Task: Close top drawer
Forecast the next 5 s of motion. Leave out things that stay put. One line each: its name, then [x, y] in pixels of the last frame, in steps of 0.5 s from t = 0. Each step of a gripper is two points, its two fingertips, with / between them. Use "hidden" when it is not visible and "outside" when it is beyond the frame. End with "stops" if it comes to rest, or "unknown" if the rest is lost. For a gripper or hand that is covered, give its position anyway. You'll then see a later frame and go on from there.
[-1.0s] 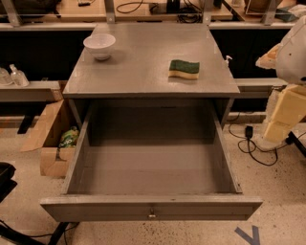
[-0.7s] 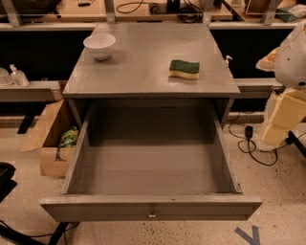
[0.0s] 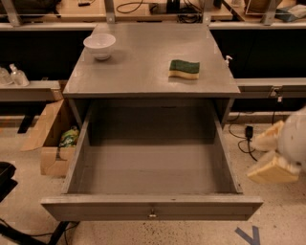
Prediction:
grey wooden drawer: [152, 158] [152, 158] [152, 158] [152, 158] [152, 158] [152, 158] [152, 158] [152, 148] [152, 145] [152, 136] [152, 129]
robot gripper with yellow fingers: [252, 145]/[248, 175] [250, 204]/[252, 211] [247, 238]/[249, 243] [236, 241]/[237, 243] [212, 242]/[214, 243] [195, 231]/[196, 236] [182, 218]/[183, 224] [181, 205]/[181, 211] [179, 198]/[179, 202] [179, 195]/[180, 200] [178, 186]/[179, 190]

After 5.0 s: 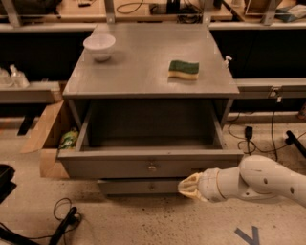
grey wooden drawer: [152, 129] [152, 122] [152, 115] [152, 110] [152, 107] [152, 103] stops
robot gripper with yellow fingers: [178, 186]/[179, 190] [176, 177]/[177, 181] [174, 168]/[175, 172] [173, 160]/[174, 164] [173, 155]/[174, 159] [173, 150]/[174, 153] [173, 151]/[174, 155] [174, 157]/[175, 160] [174, 162]/[175, 166] [199, 154]/[201, 159] [225, 146]/[226, 152]

